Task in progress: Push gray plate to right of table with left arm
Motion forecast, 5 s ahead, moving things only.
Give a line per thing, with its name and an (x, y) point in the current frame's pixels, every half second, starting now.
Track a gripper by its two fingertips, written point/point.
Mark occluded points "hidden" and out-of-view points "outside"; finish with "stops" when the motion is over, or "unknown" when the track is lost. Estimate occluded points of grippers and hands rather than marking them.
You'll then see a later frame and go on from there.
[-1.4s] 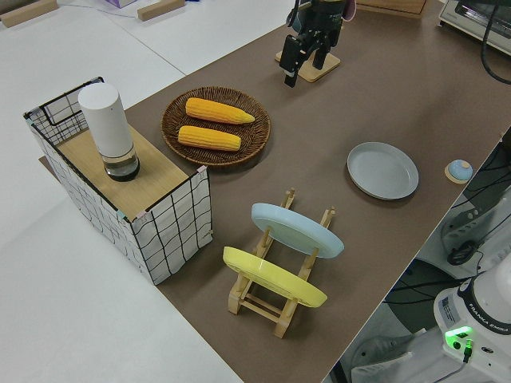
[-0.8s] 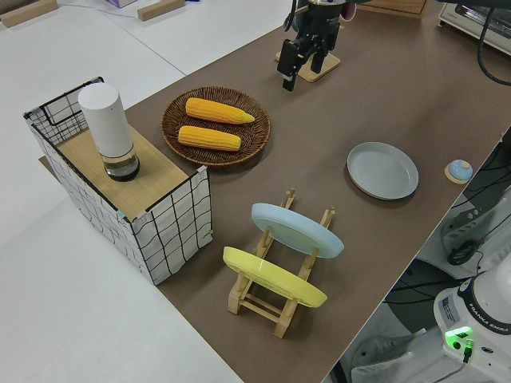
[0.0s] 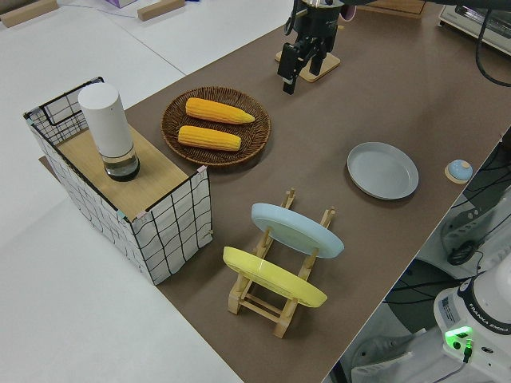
gray plate: (382, 171) (382, 171) (382, 171) (382, 171) (382, 171) (382, 171) (382, 171) (382, 171) (381, 167) (379, 163) (378, 160)
black robot gripper: (288, 92)/(314, 73) (298, 106)/(322, 87) (307, 121)/(331, 100) (316, 135)/(339, 114) (330, 150)/(353, 129) (339, 162)/(361, 140) (348, 172)/(368, 152) (355, 182)/(375, 162) (355, 182)/(374, 163) stops

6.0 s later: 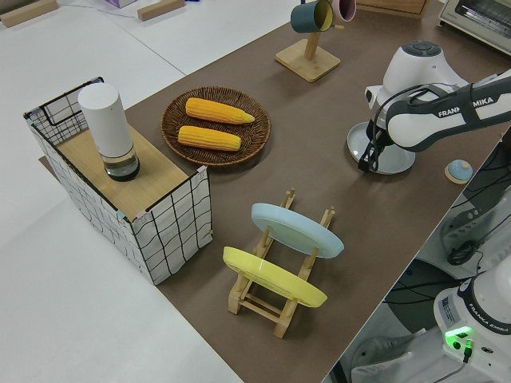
gray plate: (381, 148) (388, 133) (396, 119) (403, 106) (410, 95) (417, 85) (422, 77) (426, 71) stops
black robot gripper: (363, 170)/(378, 155) (374, 155)/(387, 140) (385, 140)/(396, 126) (395, 126)/(405, 113) (405, 116)/(414, 103) (414, 106)/(423, 94) (420, 102)/(430, 89) (420, 94)/(430, 80) (394, 75)/(405, 60) (368, 55)/(380, 39) (347, 54)/(362, 37)

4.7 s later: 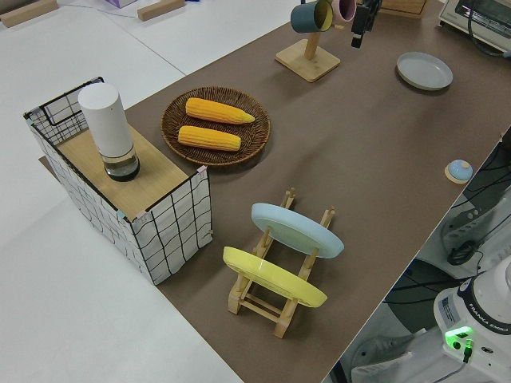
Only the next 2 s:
black robot gripper: (356, 46)/(368, 30) (339, 61)/(356, 44) (322, 76)/(345, 58) (319, 83)/(343, 65) (322, 85)/(345, 66)

